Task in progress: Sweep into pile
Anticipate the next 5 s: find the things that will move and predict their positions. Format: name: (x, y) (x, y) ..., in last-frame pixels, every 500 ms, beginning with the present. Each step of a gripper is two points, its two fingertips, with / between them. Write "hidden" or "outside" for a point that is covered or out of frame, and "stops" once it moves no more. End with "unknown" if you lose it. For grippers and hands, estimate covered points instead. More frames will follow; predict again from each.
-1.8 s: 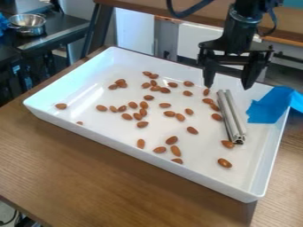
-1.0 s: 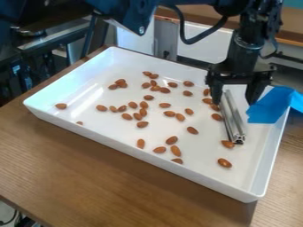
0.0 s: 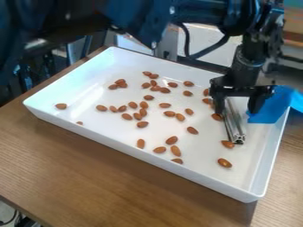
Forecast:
silver aluminium bar: (231, 117) (235, 117) (220, 114) (174, 111) (127, 107) (86, 104) (83, 94) (151, 90) (192, 85) (239, 107) (255, 131)
brown almonds: (159, 109) (159, 109) (158, 109) (153, 109) (137, 109) (120, 111) (118, 112) stops
black robot gripper: (219, 114)/(252, 114) (224, 118)/(246, 118) (211, 117)/(230, 116) (167, 114)/(185, 112) (119, 109)/(137, 108) (76, 104)/(95, 105) (74, 95)/(93, 94) (143, 94)/(162, 92) (183, 88)/(202, 84) (227, 110)/(249, 106) (243, 133)/(265, 130)

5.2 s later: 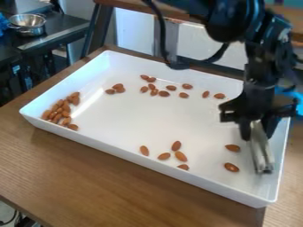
silver aluminium bar: (258, 140) (252, 149) (232, 153) (202, 142) (171, 130) (138, 118) (92, 102) (73, 97) (108, 84) (165, 88) (208, 92)
brown almonds: (118, 112) (118, 112) (117, 112) (115, 107) (114, 102) (110, 98) (98, 95) (94, 97) stops
white plastic tray: (166, 121) (166, 121) (166, 121) (165, 117) (165, 113) (164, 111) (164, 113) (164, 116) stops
black robot gripper: (246, 141)/(268, 138) (240, 150)/(262, 149) (222, 153)/(244, 155) (193, 141)/(213, 144) (163, 128)/(182, 134) (130, 115)/(147, 122) (84, 100)/(101, 107) (65, 94)/(84, 101) (100, 82)/(119, 87) (156, 87)/(175, 91) (199, 93)/(218, 95)

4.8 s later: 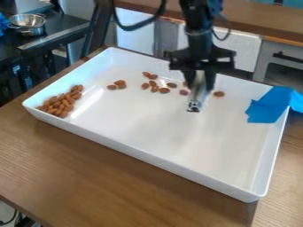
silver aluminium bar: (199, 89) (220, 98) (234, 108) (225, 108) (223, 111) (203, 103) (183, 94) (156, 85) (129, 75) (123, 74) (120, 78)
brown almonds: (94, 97) (94, 97) (94, 97) (94, 97) (94, 97) (93, 96) (92, 95) (88, 94) (83, 93) (81, 92) (79, 93)
black robot gripper: (190, 89)/(209, 91) (211, 100)/(230, 102) (225, 109)/(244, 112) (216, 110)/(235, 113) (214, 112)/(233, 115) (195, 104)/(212, 106) (175, 95)/(192, 97) (148, 87)/(165, 87) (122, 79)/(138, 77) (117, 78)/(131, 73) (115, 84)/(127, 76)

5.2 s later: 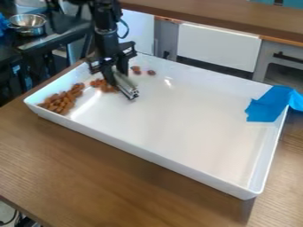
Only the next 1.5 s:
silver aluminium bar: (118, 80) (100, 92) (119, 84) (137, 77)
brown almonds: (78, 94) (73, 100) (73, 103) (72, 105)
white plastic tray: (164, 115) (165, 117) (166, 120) (166, 121)
black robot gripper: (113, 86)/(125, 78) (93, 97)/(106, 89) (113, 89)/(125, 80) (131, 81)/(142, 73)

